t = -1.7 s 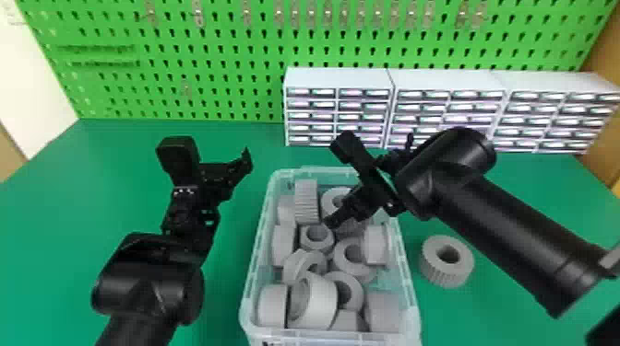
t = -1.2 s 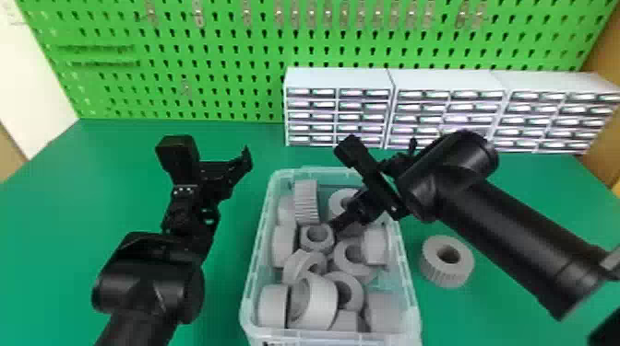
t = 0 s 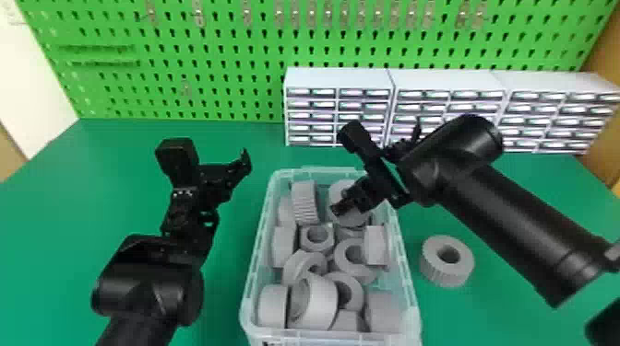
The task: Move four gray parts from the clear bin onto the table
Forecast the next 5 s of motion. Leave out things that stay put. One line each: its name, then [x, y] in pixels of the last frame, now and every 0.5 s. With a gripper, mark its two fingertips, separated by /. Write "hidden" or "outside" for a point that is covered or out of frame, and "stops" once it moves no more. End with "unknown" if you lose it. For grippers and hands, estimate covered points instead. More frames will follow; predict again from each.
gray ridged gear: [349, 204] [344, 189] [348, 174] [359, 165] [375, 161] [407, 161] [445, 166] [467, 183] [481, 202] [496, 221] [501, 239]
robot's left gripper: [198, 153]/[246, 151] [197, 155]/[245, 153] [195, 160]/[243, 158] [193, 166]/[241, 164] [190, 171]/[238, 168] [180, 164]/[229, 162] [179, 147]/[231, 146] [173, 141]/[225, 138] stops
robot's right gripper: [333, 208]/[340, 202] [330, 191]/[337, 185] [331, 178]/[339, 172] [344, 167]/[352, 162] [359, 164]/[368, 159] [390, 160]/[400, 157] [427, 163]/[437, 160] [450, 179]/[460, 177] [460, 196]/[471, 195] [474, 217]/[485, 216] [478, 234]/[490, 233]

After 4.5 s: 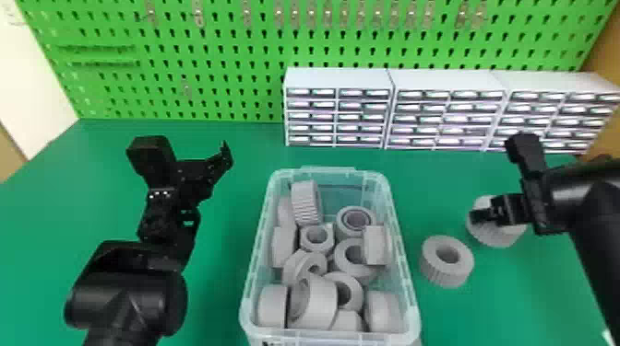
gray ridged gear: [496, 221] [501, 239] [504, 254] [500, 258] stops
robot's right gripper: [474, 217]/[485, 216] [478, 234]/[490, 233] [479, 249]/[491, 249] [474, 254]/[494, 253] [471, 248]/[498, 246] [469, 223]/[497, 221] [446, 183]/[473, 178] [419, 157]/[444, 149] [390, 150]/[414, 141] [359, 158]/[381, 147] [341, 167]/[363, 155]

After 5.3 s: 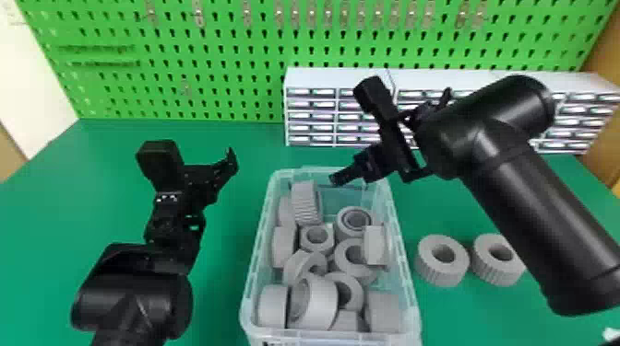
robot's left gripper: [181, 152]/[232, 150] [178, 157]/[229, 154] [177, 157]/[228, 154] [182, 153]/[233, 150] [180, 156]/[231, 153] [175, 161]/[226, 158] stops
robot's right gripper: [331, 178]/[352, 166] [324, 200]/[345, 188] [326, 206]/[347, 194] [316, 203]/[337, 193] [317, 215]/[338, 204] [309, 228]/[329, 216] [305, 240]/[325, 229] [308, 252]/[329, 242] [304, 261]/[325, 252] [302, 271]/[323, 263] [295, 271]/[317, 265]

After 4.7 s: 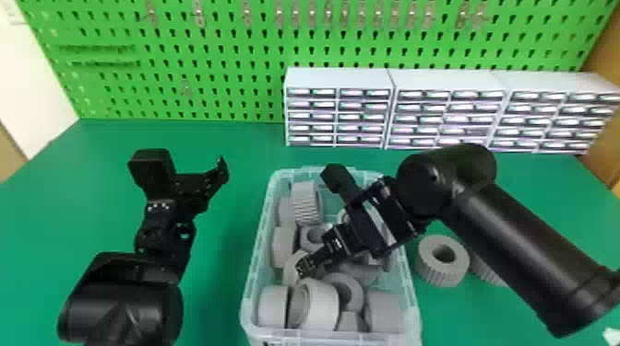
gray hex nut: [304, 270] [304, 270] [304, 270] [305, 269] [305, 269] [308, 265] [309, 262] [311, 258] [311, 250] [316, 237] [325, 217]
robot's left gripper: [171, 160]/[222, 158] [173, 156]/[225, 154] [176, 152]/[228, 151] [180, 150]/[231, 150] [180, 150]/[232, 149] [180, 149]/[232, 148] [182, 148]/[233, 147] [181, 150]/[233, 149] [179, 153]/[231, 152] stops
robot's right gripper: [298, 271]/[320, 264] [292, 271]/[315, 266] [290, 271]/[313, 267] [283, 276]/[307, 273] [284, 274]/[308, 272] [294, 267]/[317, 264] [289, 264]/[304, 263] [293, 263]/[301, 262] [293, 252]/[300, 251] [297, 238]/[305, 237] [305, 219]/[313, 218]

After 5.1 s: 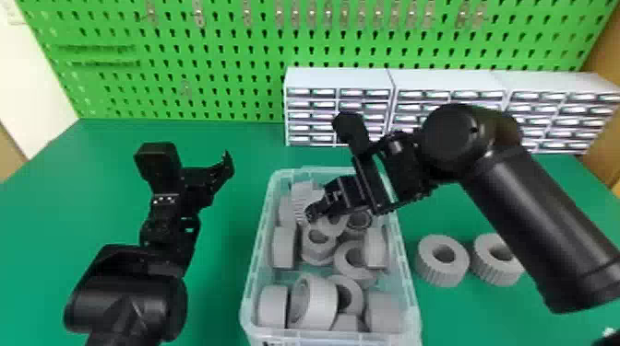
gray hex nut: [327, 214] [354, 194] [380, 182] [404, 175] [433, 178] [457, 185] [475, 193] [482, 206] [490, 211] [497, 213] [489, 220]
robot's right gripper: [308, 215]/[316, 214] [336, 196]/[343, 195] [364, 180]/[372, 180] [384, 174]/[392, 174] [416, 175]/[425, 176] [439, 182]/[447, 183] [453, 190]/[462, 191] [458, 206]/[467, 207] [467, 211]/[477, 212] [477, 208]/[486, 210] [468, 215]/[477, 216]

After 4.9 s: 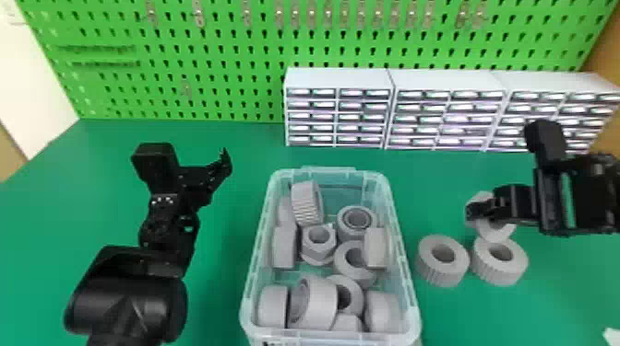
gray hex nut: [491, 216] [485, 235] [489, 258] [502, 282] [509, 301] [511, 306] [505, 301] [501, 298] stops
robot's right gripper: [469, 213]/[478, 214] [460, 233]/[469, 234] [465, 256]/[474, 256] [482, 279]/[491, 279] [478, 305]/[487, 305] [482, 311]/[494, 312] [467, 294]/[497, 295] [460, 271]/[491, 273] [444, 244]/[473, 248] [431, 231]/[459, 234] [416, 191]/[443, 194]

